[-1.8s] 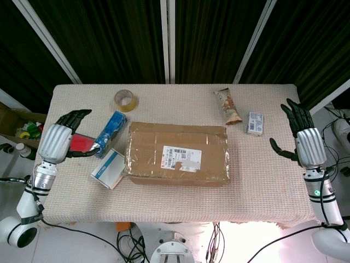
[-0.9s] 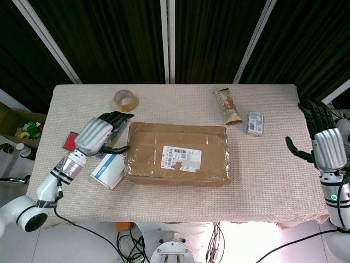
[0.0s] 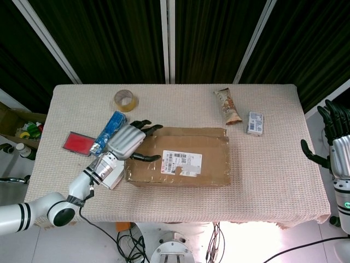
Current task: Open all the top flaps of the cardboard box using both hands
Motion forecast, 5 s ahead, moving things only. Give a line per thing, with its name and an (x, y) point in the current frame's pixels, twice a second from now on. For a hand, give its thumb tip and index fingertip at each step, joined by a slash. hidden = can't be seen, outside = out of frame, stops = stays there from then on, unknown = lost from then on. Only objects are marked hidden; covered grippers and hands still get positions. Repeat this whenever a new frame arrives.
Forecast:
brown cardboard box: (178, 156) (179, 156) (178, 157) (177, 161) (177, 162) (177, 162) (177, 162) (177, 159) (178, 152) (178, 136) (178, 153)
left robot hand: (161, 157)/(163, 127) (160, 163)/(167, 127) (150, 189)/(163, 152) (124, 166)/(126, 122) (95, 147)/(87, 107) (93, 148)/(86, 110) (90, 148)/(85, 111) (87, 147)/(83, 111) (85, 146)/(80, 109) (83, 147)/(77, 108) (119, 164)/(125, 131)
right robot hand: (302, 140)/(318, 107) (299, 140)/(313, 107) (299, 142)/(314, 110) (268, 158)/(271, 121) (230, 174)/(217, 135) (207, 175)/(193, 138) (200, 170)/(186, 135) (199, 152)/(185, 115) (196, 117)/(185, 83) (197, 94)/(190, 65) (215, 98)/(211, 61)

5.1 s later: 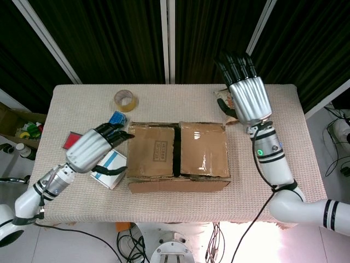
brown cardboard box: (178, 157) (178, 157) (178, 157) (178, 157) (178, 157) (175, 157) (171, 157) (170, 157) (170, 157) (167, 156) (162, 157)
left robot hand: (127, 168)/(135, 136) (168, 200)/(181, 166) (170, 185)/(179, 155) (174, 186)/(183, 156) (173, 187)/(181, 158) (169, 184)/(176, 156) (164, 181)/(170, 154) (157, 177)/(161, 148) (145, 169)/(146, 139) (130, 161)/(127, 134) (102, 146)/(94, 125)
right robot hand: (218, 99)/(215, 60) (243, 119)/(243, 81) (246, 133)/(244, 95) (250, 133)/(248, 96) (252, 133)/(251, 96) (252, 133)/(251, 97) (251, 133)/(250, 97) (248, 134)/(248, 97) (246, 134)/(246, 97) (245, 135)/(245, 97) (238, 138)/(234, 102)

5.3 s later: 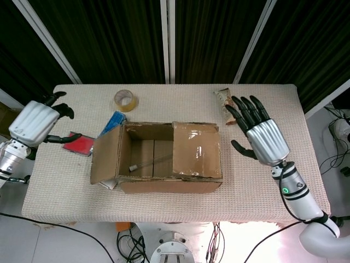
brown cardboard box: (160, 157) (160, 157) (160, 157) (160, 157) (163, 157) (165, 156) (166, 155) (168, 155) (173, 155) (174, 156) (167, 156)
left robot hand: (81, 135)/(72, 118) (63, 144)/(58, 129) (61, 146)/(58, 130) (62, 145)/(58, 129) (65, 146)/(61, 130) (74, 148)/(69, 131) (83, 149)/(78, 131) (90, 151)/(86, 133) (100, 154)/(95, 134) (100, 154)/(95, 135) (85, 163)/(83, 127)
right robot hand: (232, 141)/(226, 105) (190, 148)/(179, 142) (173, 150)/(162, 148) (176, 152)/(167, 151) (185, 150)/(179, 151) (199, 146)/(192, 148) (215, 144)/(206, 144) (240, 142)/(228, 142) (269, 140)/(254, 136) (300, 139)/(281, 123) (326, 163)/(329, 130)

